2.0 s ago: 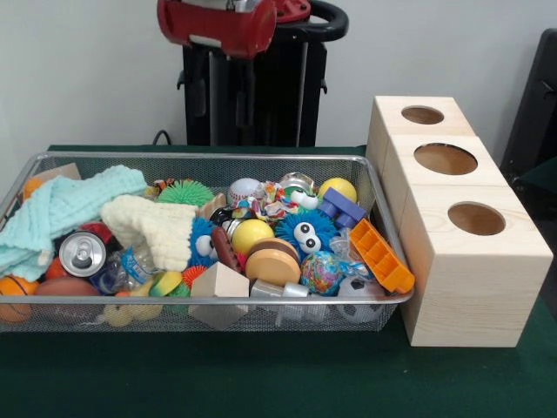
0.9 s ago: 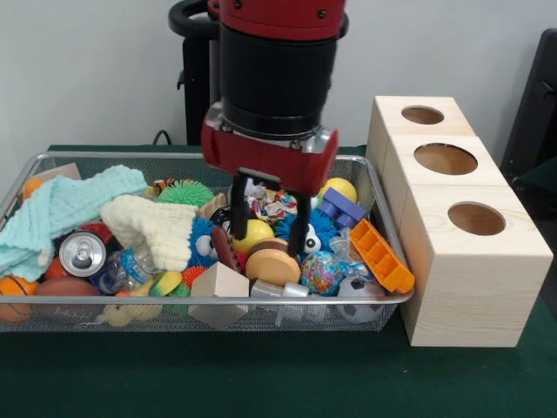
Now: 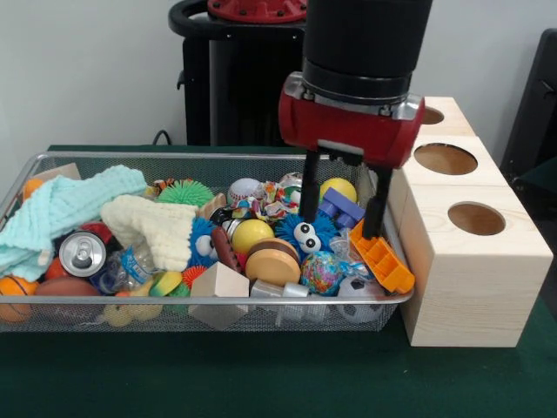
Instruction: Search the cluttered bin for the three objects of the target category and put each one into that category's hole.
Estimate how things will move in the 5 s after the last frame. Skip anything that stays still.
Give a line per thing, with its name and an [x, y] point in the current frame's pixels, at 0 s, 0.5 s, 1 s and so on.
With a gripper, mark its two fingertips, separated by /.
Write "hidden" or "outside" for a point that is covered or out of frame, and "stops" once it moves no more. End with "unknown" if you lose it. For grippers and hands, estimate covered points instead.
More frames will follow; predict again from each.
gripper: [355, 236]/[309, 225] [390, 259]/[345, 250] [404, 249]/[364, 240] [445, 229]/[408, 222] [454, 242]/[417, 236] [398, 225]/[362, 217] [376, 176]/[340, 167] [345, 225]/[310, 215] [324, 254]/[290, 244] [332, 238]/[298, 229] [351, 224]/[316, 215]

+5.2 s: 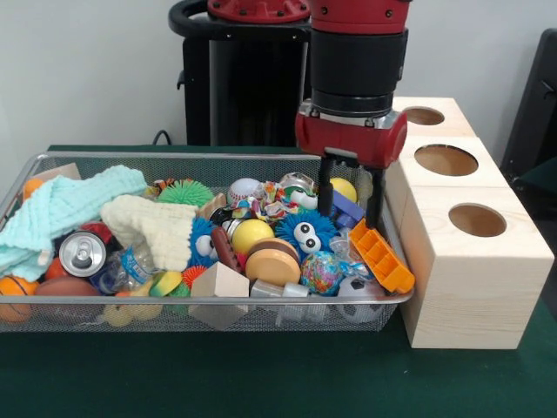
orange toy building block: [381, 256] [381, 256] [381, 256] [381, 256] [381, 256] [383, 258] [376, 267] [364, 262] [344, 236] [248, 146] [130, 155]
gripper: [367, 226]/[332, 217] [392, 231]/[358, 225] [406, 231]/[372, 227] [404, 231]/[370, 230] [407, 236]/[372, 235] [406, 272]/[371, 272] [382, 300]/[346, 300] [378, 299]/[345, 299] [339, 248]/[308, 247] [218, 144]/[188, 138] [100, 173]/[67, 166]

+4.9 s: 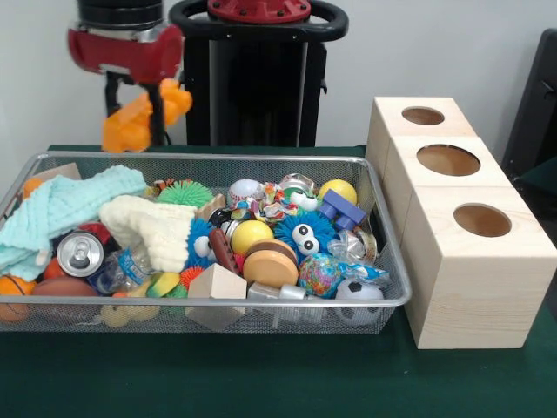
orange toy building block: [145, 117] [108, 223] [108, 239] [108, 239] [108, 239] [108, 239] [108, 239] [107, 239] [108, 237] [113, 235] [118, 227]
gripper: [142, 145]/[114, 139] [100, 191]/[68, 184] [187, 204]/[155, 201] [279, 194]/[247, 194] [251, 206]/[218, 205] [185, 207]/[151, 203] [130, 227]/[98, 221] [98, 255]/[71, 248] [95, 274]/[70, 269] [110, 280]/[89, 277] [116, 279]/[98, 277]

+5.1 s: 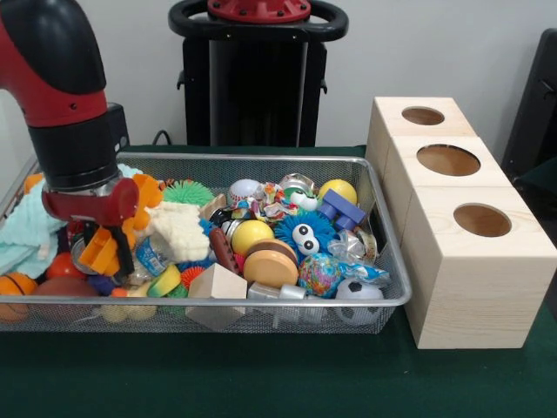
orange toy building block: [120, 225] [127, 201] [133, 212] [161, 246] hidden hidden hidden hidden hidden hidden hidden
gripper: [118, 272]/[100, 270] [125, 242]/[105, 240] [130, 276]/[105, 272] [188, 361]/[139, 350] [185, 286]/[133, 276] [202, 127]/[149, 120] [273, 123]/[221, 118] [314, 222]/[268, 216] [294, 264]/[256, 255] [299, 261]/[263, 251] [336, 253]/[298, 244]

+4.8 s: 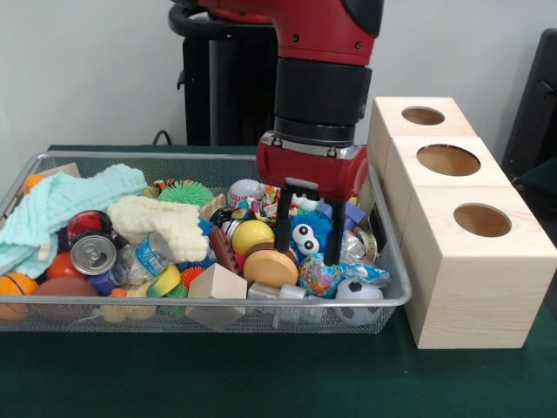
gripper: [323, 259]/[286, 249] [362, 255]/[323, 248] [388, 266]/[349, 262] [440, 269]/[403, 269] [434, 261]/[396, 264] [394, 221]/[356, 224] [389, 243]/[349, 247] [346, 273]/[308, 280] [290, 283]/[254, 296] [318, 267]/[284, 282] [409, 226]/[380, 245]

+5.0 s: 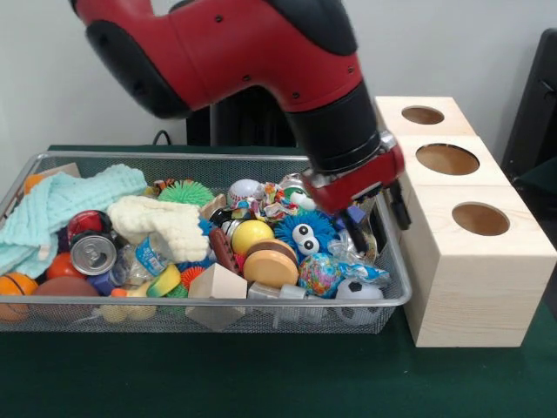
gripper: [403, 229]/[374, 247] [444, 219]/[418, 239] [436, 215]/[409, 235] [401, 204]/[372, 223] [361, 202]/[329, 220] [342, 217]/[311, 234] [330, 230]/[302, 247] [333, 235]/[305, 252] [359, 244]/[334, 261] [357, 251]/[333, 268] [359, 256]/[333, 274]

